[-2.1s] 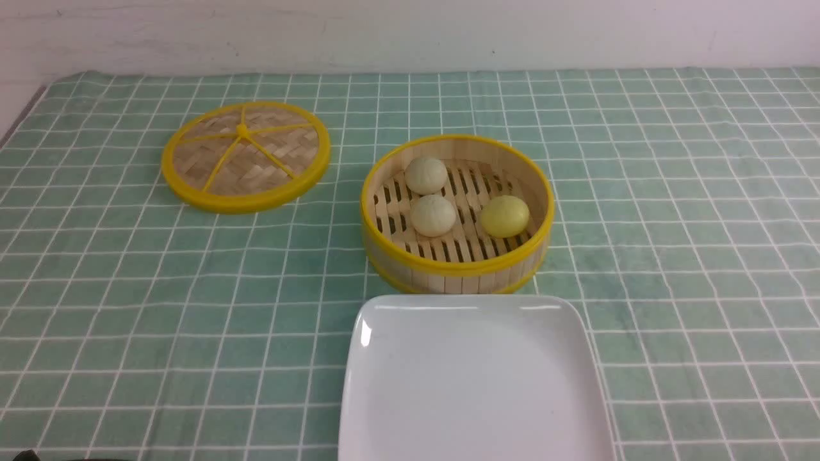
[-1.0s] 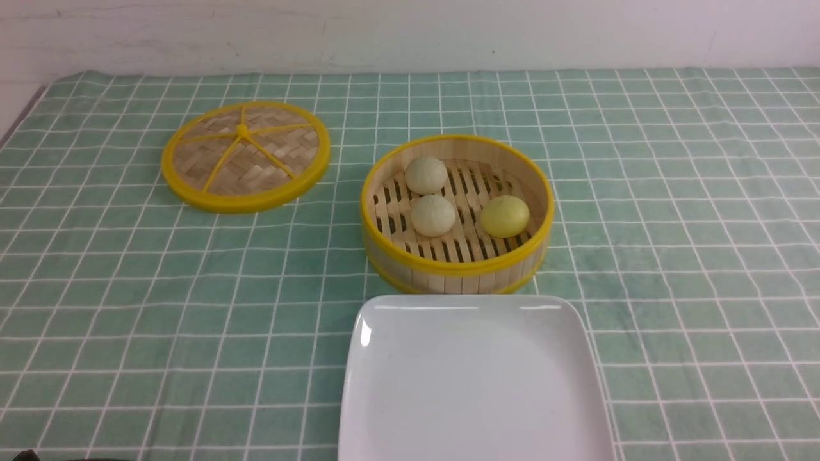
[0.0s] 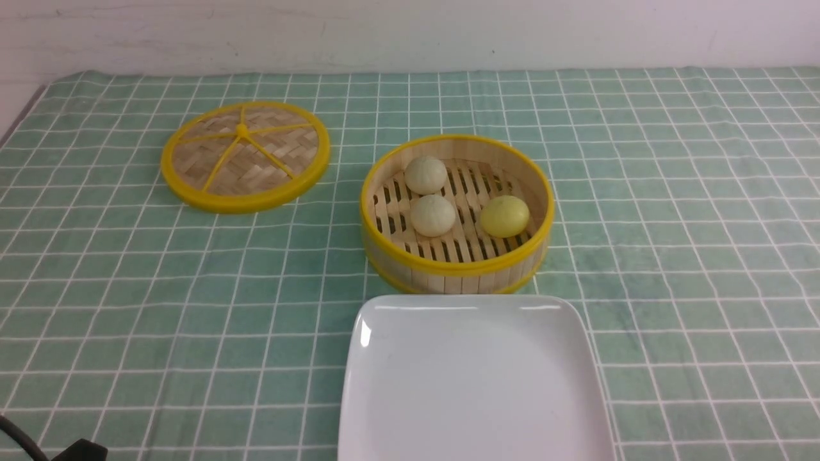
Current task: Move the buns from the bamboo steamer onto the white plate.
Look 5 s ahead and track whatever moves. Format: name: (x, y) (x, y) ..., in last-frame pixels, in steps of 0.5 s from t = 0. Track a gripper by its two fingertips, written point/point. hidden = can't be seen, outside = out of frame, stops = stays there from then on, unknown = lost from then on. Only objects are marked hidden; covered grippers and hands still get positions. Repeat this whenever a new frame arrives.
yellow bun: (505, 216) (505, 216) (505, 216) (505, 216) (505, 218) (525, 292) (531, 366) (527, 383) stops
robot's left gripper: outside/(88, 452) (38, 387)/(39, 386) (169, 460)/(169, 460) outside outside/(180, 460) (165, 452)/(172, 448) (160, 445)/(170, 440) (147, 394)/(164, 384) (216, 280)/(216, 280) (424, 206)/(442, 204) (424, 210)/(452, 211)
robot's right gripper: outside outside (694, 381)/(695, 381) (502, 235)/(519, 229) (494, 221)/(506, 216) (553, 230)/(555, 229) (513, 370)/(529, 367) (614, 307)/(647, 291) outside outside outside

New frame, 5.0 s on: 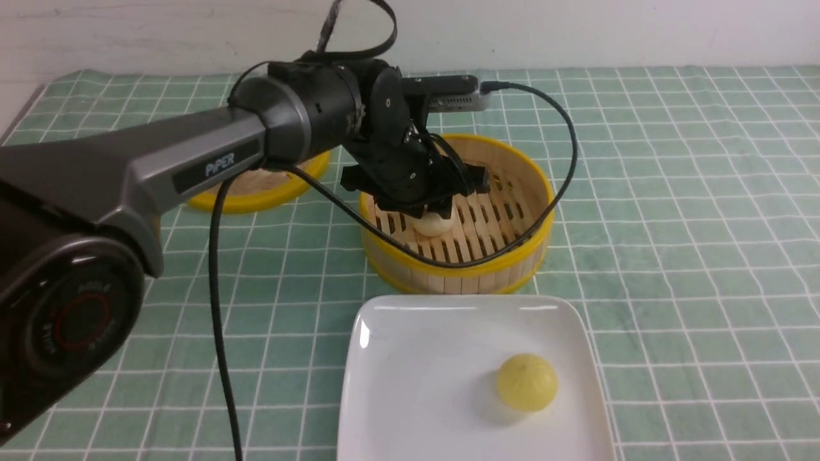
white bun: (433, 215) (433, 215) (433, 215) (433, 216) (414, 232) (422, 298) (463, 369) (432, 373) (422, 371) stops
robot's left gripper: (424, 210)/(452, 211) (421, 135)/(421, 136) (419, 141)/(431, 141) (415, 207)/(453, 210) (415, 176)/(418, 176) (463, 325)/(467, 326) (457, 344)/(484, 351) (424, 336)/(468, 345) (436, 156)/(437, 156) (421, 136)/(435, 133) (405, 161)/(440, 157)

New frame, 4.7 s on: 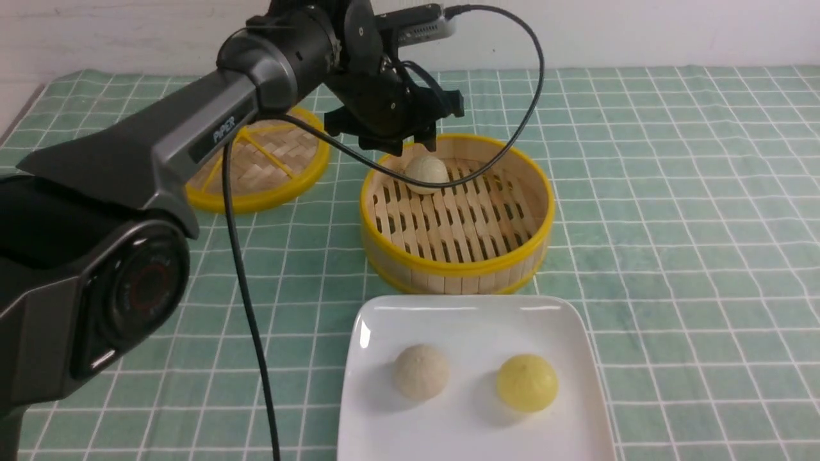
white bun: (427, 175) (427, 175) (442, 230) (458, 284) (475, 320) (475, 329) (472, 331) stops
robot's left gripper: (405, 148)/(436, 144) (412, 171)/(432, 169) (408, 97)/(411, 97) (433, 215)/(436, 216) (477, 304)/(484, 306) (459, 307)/(504, 321) (467, 216)/(516, 230) (482, 221)/(495, 225) (481, 221)/(494, 225) (459, 214)/(473, 219) (454, 210)/(458, 211)

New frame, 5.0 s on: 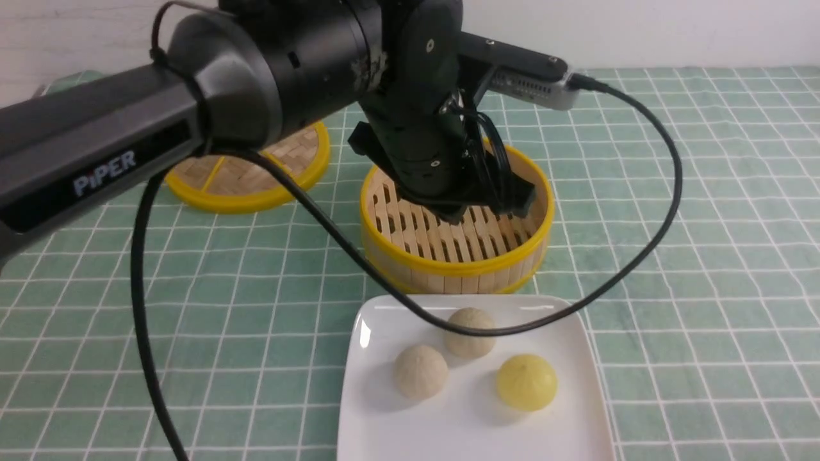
robot's left gripper: (454, 210)/(458, 211) (349, 129)/(349, 130) (204, 361)/(205, 361) (235, 410)/(236, 410) (231, 418)/(233, 420) (58, 376)/(63, 376) (17, 450)/(24, 448) outside stops

